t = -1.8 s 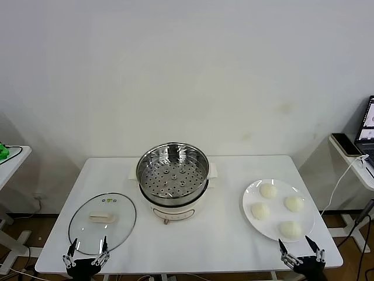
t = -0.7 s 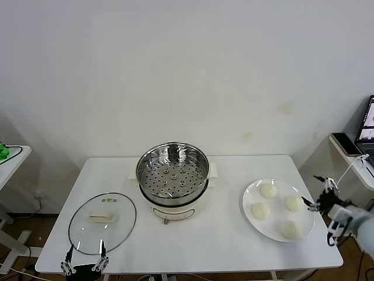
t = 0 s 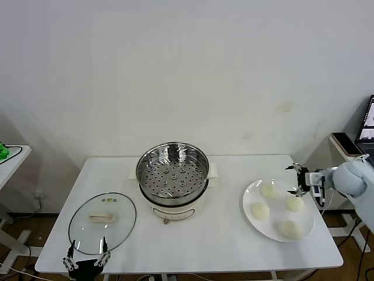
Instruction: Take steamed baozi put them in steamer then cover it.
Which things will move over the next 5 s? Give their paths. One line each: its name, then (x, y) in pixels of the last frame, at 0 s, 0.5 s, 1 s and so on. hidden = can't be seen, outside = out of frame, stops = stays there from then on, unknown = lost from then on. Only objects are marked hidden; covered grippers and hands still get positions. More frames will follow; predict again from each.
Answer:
white baozi: (268, 190) (268, 190) (268, 190) (267, 190) (268, 190) (269, 191) (274, 184) (275, 171) (254, 149) (223, 149) (191, 148)
robot's left gripper: (90, 244) (90, 240) (88, 240) (87, 240) (87, 239) (87, 239) (88, 239) (88, 241) (89, 246) (86, 250) (81, 252)
robot's right gripper: (282, 183) (275, 187) (274, 189) (273, 190) (273, 192) (273, 192) (278, 185) (278, 163) (244, 137) (205, 129) (180, 142)

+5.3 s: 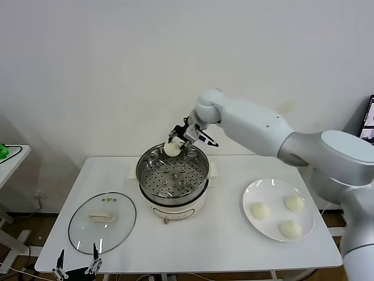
white baozi: (172, 148) (170, 156) (169, 159) stops
robot's left gripper: (79, 252) (76, 253) (76, 253) (76, 252) (77, 250) (85, 244) (91, 240) (89, 240) stops
robot's right gripper: (173, 150) (172, 157) (172, 158) (173, 157) (182, 137) (232, 139) (270, 179) (273, 202) (264, 208) (260, 208) (260, 209)

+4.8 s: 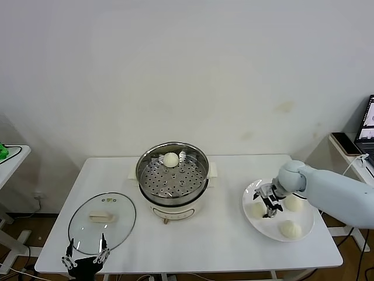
white baozi: (259, 210) (258, 210) (259, 202) (250, 176) (222, 147) (190, 157) (158, 167) (152, 171) (153, 173) stops
robot's right gripper: (259, 209) (261, 209) (264, 201) (249, 167) (211, 139) (168, 154) (153, 169) (154, 174) (155, 174) (161, 164) (195, 142)

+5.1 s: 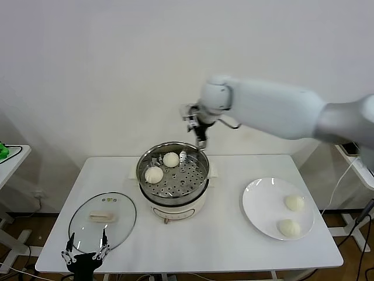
white baozi: (289, 228) (289, 228) (289, 228) (289, 228) (289, 228) (288, 227) (288, 225) (284, 195) (254, 154) (204, 147) (180, 160)
robot's left gripper: (89, 237) (97, 238) (97, 242) (98, 245) (96, 245) (96, 243) (96, 242) (96, 242) (95, 243) (92, 246) (91, 248)
robot's right gripper: (208, 142) (272, 170) (293, 204) (297, 225) (295, 226) (290, 226) (289, 224) (285, 191) (250, 147) (196, 147) (179, 162)

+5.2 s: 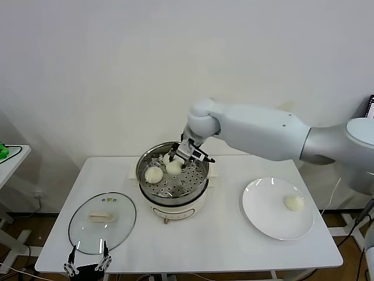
white baozi: (174, 167) (174, 179) (174, 182) (174, 185) stops
robot's left gripper: (90, 249) (89, 249) (89, 248) (89, 248) (90, 248) (90, 246) (98, 242) (100, 242) (99, 244) stops
robot's right gripper: (175, 169) (176, 180) (177, 186) (176, 187) (178, 181) (203, 145) (269, 154) (297, 185) (301, 200) (299, 204) (295, 203)

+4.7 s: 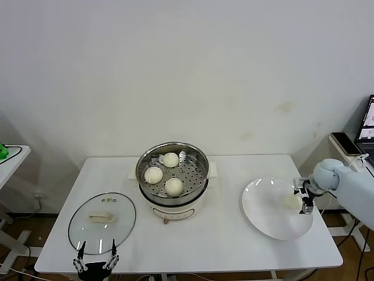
white baozi: (294, 202) (293, 201) (293, 201) (294, 203) (293, 203) (292, 201) (286, 182) (268, 160) (232, 151) (211, 158) (190, 164)
robot's left gripper: (99, 246) (100, 246) (101, 247) (102, 246) (102, 246) (102, 246) (106, 245) (112, 244) (112, 243) (106, 243) (105, 242)
robot's right gripper: (297, 204) (295, 203) (295, 203) (296, 203) (294, 203) (294, 203) (296, 187) (266, 161) (221, 147) (191, 156) (185, 165)

